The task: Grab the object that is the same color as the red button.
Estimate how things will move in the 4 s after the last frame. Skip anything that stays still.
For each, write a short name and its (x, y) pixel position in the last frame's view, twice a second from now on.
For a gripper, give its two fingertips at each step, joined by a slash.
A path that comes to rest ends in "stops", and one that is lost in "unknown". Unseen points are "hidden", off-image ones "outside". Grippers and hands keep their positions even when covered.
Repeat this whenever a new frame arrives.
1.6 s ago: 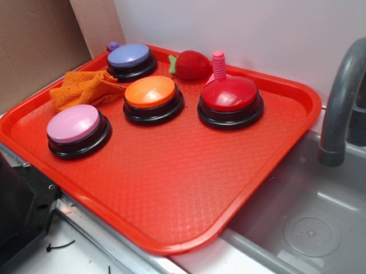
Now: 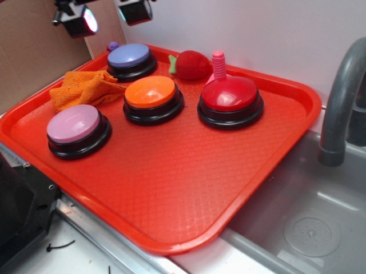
red plush strawberry: (190, 65) (190, 65) (190, 65) (192, 66) (195, 67) (196, 67) (190, 62) (172, 47) (159, 31)
robot's right gripper: (92, 31)/(136, 18) (132, 39)/(170, 27) (150, 50)/(184, 38) (164, 63)/(197, 55) (178, 64)/(207, 59) (188, 64)/(206, 62) (184, 62)/(199, 60) (162, 37)/(176, 35) (139, 20)/(154, 19)

